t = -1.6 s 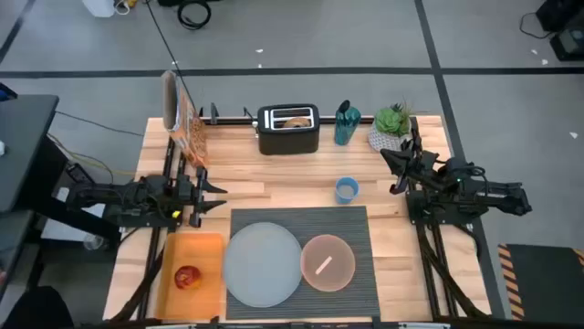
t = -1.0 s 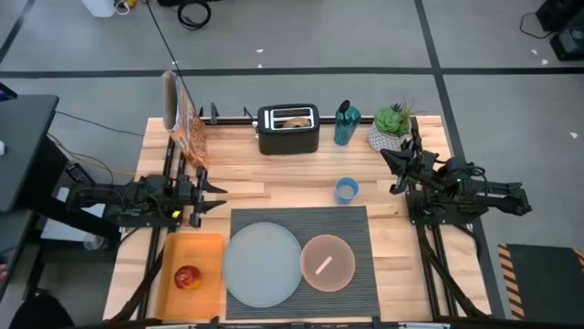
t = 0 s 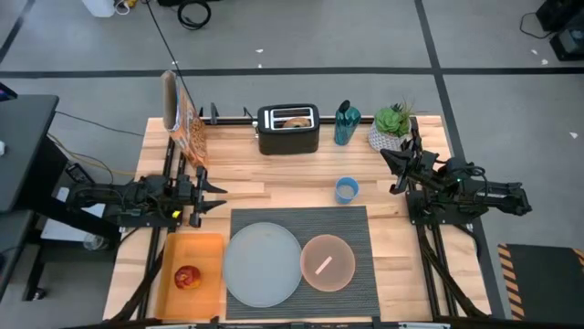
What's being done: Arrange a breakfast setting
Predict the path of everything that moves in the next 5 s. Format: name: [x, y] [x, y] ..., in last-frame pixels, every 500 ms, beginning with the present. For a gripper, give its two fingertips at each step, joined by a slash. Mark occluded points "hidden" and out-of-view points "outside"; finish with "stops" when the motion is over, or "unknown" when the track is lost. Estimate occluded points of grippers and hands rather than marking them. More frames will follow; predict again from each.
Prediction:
robot's left gripper: [228, 193]/[227, 201] [228, 193]/[227, 201] [224, 188]/[223, 197] [219, 182]/[217, 189] [213, 167]/[216, 175] [191, 177]/[198, 180] [185, 173]/[198, 176] [180, 154]/[197, 155] [181, 152]/[198, 152] [183, 155]/[197, 155] [188, 158]/[198, 157]
robot's right gripper: [380, 150]/[380, 149] [380, 150]/[380, 149] [380, 150]/[380, 149] [384, 147]/[385, 146] [391, 140]/[391, 139] [376, 149]/[376, 148] [365, 159]/[365, 158] [358, 170]/[358, 169] stops

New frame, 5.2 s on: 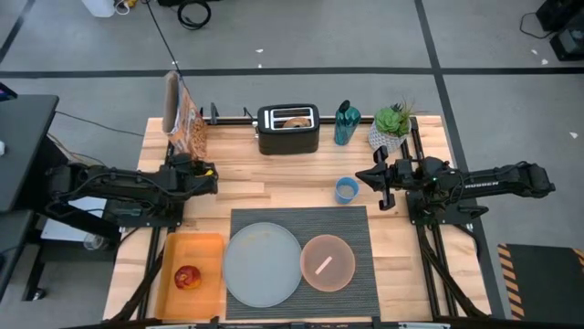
orange Cheerios cereal bag: [186, 123] [185, 114] [211, 101] [261, 171] [285, 205] [286, 206] [291, 210] stops
robot's left gripper: [188, 158]/[196, 158] [186, 150]/[192, 150] [199, 137]/[205, 140] [240, 180]/[242, 186] [236, 206]/[236, 213] [227, 199]/[226, 205] [233, 207]/[232, 214] [234, 210]/[233, 216] [234, 210]/[234, 217] [236, 211]/[236, 217] [236, 204]/[237, 218]
robot's right gripper: [356, 174]/[355, 173] [356, 173]/[356, 172] [353, 175]/[353, 174] [351, 173]/[351, 172] [353, 180]/[353, 179] [342, 198]/[342, 197] [326, 213]/[326, 202] [315, 216]/[316, 204] [312, 210]/[312, 198] [311, 206]/[311, 205] [311, 205]/[311, 205]

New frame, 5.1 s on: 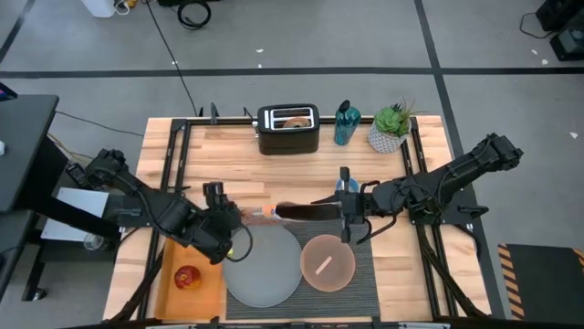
orange Cheerios cereal bag: [291, 212] [287, 226] [275, 211] [272, 207] [273, 207] [275, 211] [275, 212] [280, 217] [276, 226] [272, 235] [275, 243]
robot's left gripper: [234, 203]/[235, 219] [212, 201]/[217, 215] [221, 208]/[225, 225] [224, 209]/[229, 231] [226, 207]/[232, 230] [238, 207]/[244, 230] [241, 209]/[245, 223] [239, 217]/[239, 230] [230, 227]/[229, 239] [227, 239]/[227, 250] [226, 247]/[228, 258]
robot's right gripper: [311, 205]/[311, 205] [310, 207]/[310, 207] [306, 191]/[306, 191] [306, 187]/[306, 187] [306, 187]/[306, 187] [306, 189]/[306, 189] [306, 189]/[306, 189] [324, 213]/[323, 202] [352, 226]/[351, 213] [361, 225]/[362, 213] [361, 225]/[363, 212]

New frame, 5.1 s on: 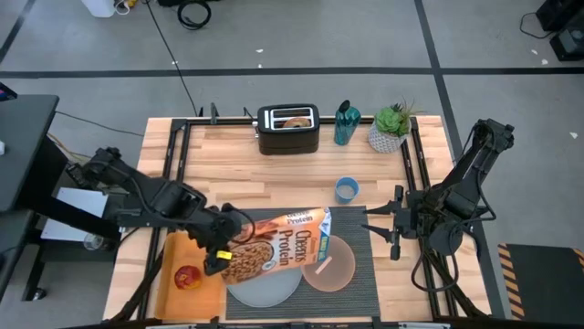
orange Cheerios cereal bag: [276, 244] [278, 248] [280, 249] [281, 248] [282, 247] [285, 245] [286, 244] [287, 246] stops
robot's left gripper: [227, 247]/[229, 259] [233, 251]/[237, 261] [236, 250]/[239, 260] [237, 249]/[240, 259] [239, 249]/[242, 259] [241, 246]/[245, 255] [242, 245]/[246, 255] [242, 248]/[246, 257] stops

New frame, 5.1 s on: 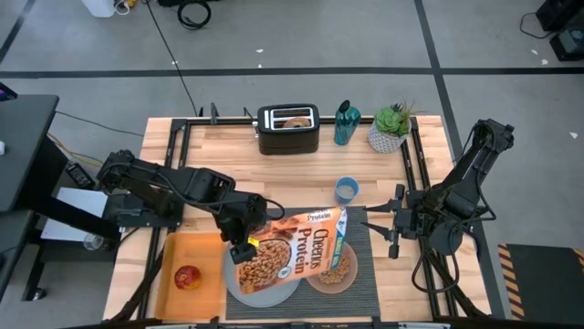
robot's left gripper: [245, 251]/[249, 260] [245, 253]/[249, 262] [245, 254]/[249, 263] [247, 252]/[250, 261] [247, 251]/[250, 261] [245, 250]/[248, 260] [239, 249]/[241, 260] [239, 245]/[240, 256] stops

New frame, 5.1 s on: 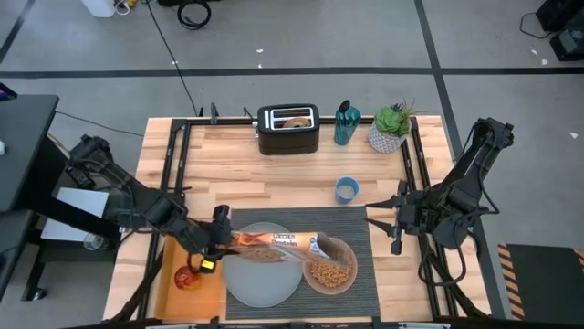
orange Cheerios cereal bag: [281, 248] [280, 227] [280, 204] [282, 200] [283, 201] [274, 201] [277, 200] stops
robot's left gripper: [242, 240]/[239, 252] [239, 226]/[237, 239] [246, 209]/[246, 221] [255, 206]/[255, 219] [262, 206]/[262, 219] [267, 203]/[267, 216] [269, 203]/[269, 216] [259, 197]/[261, 217] [271, 197]/[273, 218] [272, 197]/[274, 208] [272, 198]/[272, 199]
robot's right gripper: [363, 218]/[365, 206] [358, 220]/[359, 208] [335, 220]/[336, 199] [306, 215]/[306, 188] [297, 214]/[294, 194] [294, 216]/[291, 196] [294, 215]/[292, 199] [302, 212]/[299, 197] stops

